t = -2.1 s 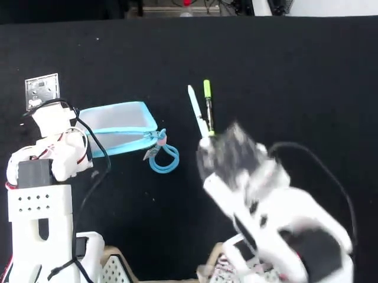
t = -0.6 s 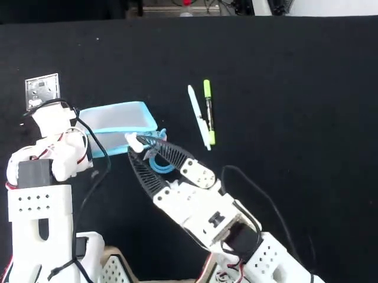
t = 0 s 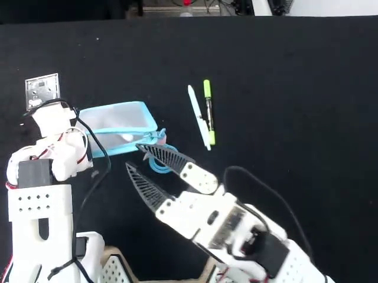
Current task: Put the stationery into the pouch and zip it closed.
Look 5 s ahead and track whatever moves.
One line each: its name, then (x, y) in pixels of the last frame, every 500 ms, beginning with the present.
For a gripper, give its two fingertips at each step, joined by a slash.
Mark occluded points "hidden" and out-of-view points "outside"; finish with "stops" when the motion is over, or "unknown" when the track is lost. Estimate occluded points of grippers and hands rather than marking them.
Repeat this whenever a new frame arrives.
white pen: (123, 133) (120, 131) (117, 129) stops
light blue pen: (200, 117) (200, 117) (200, 117) (200, 117) (200, 117) (200, 117) (212, 120) (243, 127) (273, 146) (302, 171) hidden
green and black marker: (210, 112) hidden hidden hidden (210, 112) hidden hidden (236, 119) (238, 119) stops
right gripper: (126, 163)/(136, 145) (158, 145)/(172, 132) (190, 128)/(209, 119) (208, 121)/(226, 116) (209, 122)/(225, 117) (202, 122)/(214, 118) (212, 125)/(220, 121) (243, 132)/(250, 129) (273, 146)/(280, 143) (301, 165)/(308, 163) (305, 160)/(315, 159)

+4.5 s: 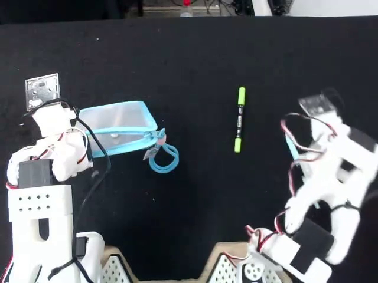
light blue pen: (302, 171) hidden hidden hidden hidden hidden hidden hidden hidden (137, 144) (137, 140)
right gripper: (301, 165)/(308, 163) (305, 160)/(315, 159) (310, 155)/(322, 155) (313, 154)/(326, 154) (313, 157)/(323, 156) (301, 153)/(308, 150) (269, 139)/(277, 134) (229, 133)/(237, 126) (175, 140)/(184, 130) (132, 144)/(142, 133) (134, 140)/(144, 131)

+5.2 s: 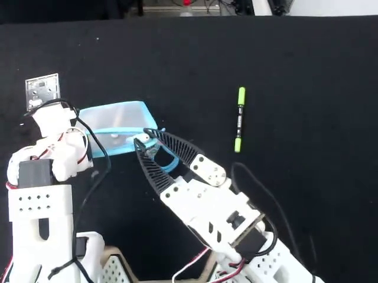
green and black marker: (240, 120) (240, 120) (240, 120) (240, 120) (240, 120) (240, 120) (232, 126) (250, 144) (253, 146) (255, 146) (257, 146)
right gripper: (135, 139)/(144, 130) (132, 140)/(142, 128) (151, 128)/(161, 115) (198, 123)/(211, 116) (237, 118)/(259, 114) (236, 116)/(255, 114) (232, 123)/(242, 120) (255, 150)/(263, 145) (243, 139)/(256, 128) (243, 137)/(256, 127) (243, 135)/(255, 126)

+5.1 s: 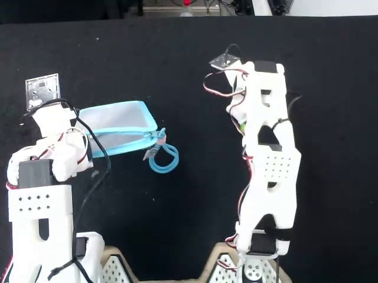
green and black marker: (258, 146) (258, 146) (259, 149) (230, 144) (201, 139) (174, 135) (150, 132) (130, 130) (125, 134) (123, 138) (125, 138)
right gripper: (243, 135)/(255, 126) (244, 134)/(253, 127) (247, 137)/(254, 131) (219, 139)/(229, 130) (191, 140)/(204, 129) (165, 139)/(180, 127) (142, 135)/(154, 124) (125, 133)/(137, 121) (137, 136)/(151, 120) (145, 141)/(159, 122) (139, 149)/(152, 131)

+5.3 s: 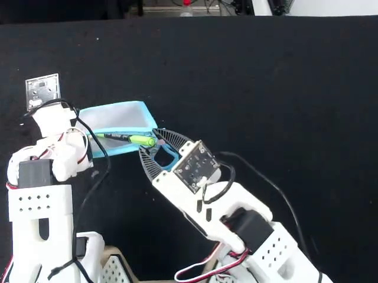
green and black marker: (125, 138) (135, 138) hidden (122, 134) (121, 134) (121, 133) (121, 133) (121, 133) (120, 136) (120, 137) (121, 134)
right gripper: (140, 146)/(152, 129) (143, 146)/(152, 134) (140, 144)/(148, 134) (134, 149)/(147, 127) (143, 153)/(158, 129) (150, 154)/(169, 130) (150, 154)/(172, 123) (150, 154)/(164, 121) (149, 152)/(157, 137) (154, 151)/(158, 144) (152, 143)/(157, 135)

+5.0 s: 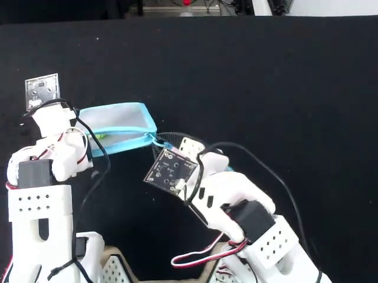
right gripper: (152, 143)/(157, 135) (154, 148)/(158, 140) (160, 152)/(176, 129) (162, 154)/(183, 124) (156, 153)/(175, 126) (151, 152)/(166, 129) (149, 150)/(158, 133) (155, 143)/(160, 135) (155, 135)/(159, 129) (142, 141)/(147, 135) (134, 145)/(139, 136)

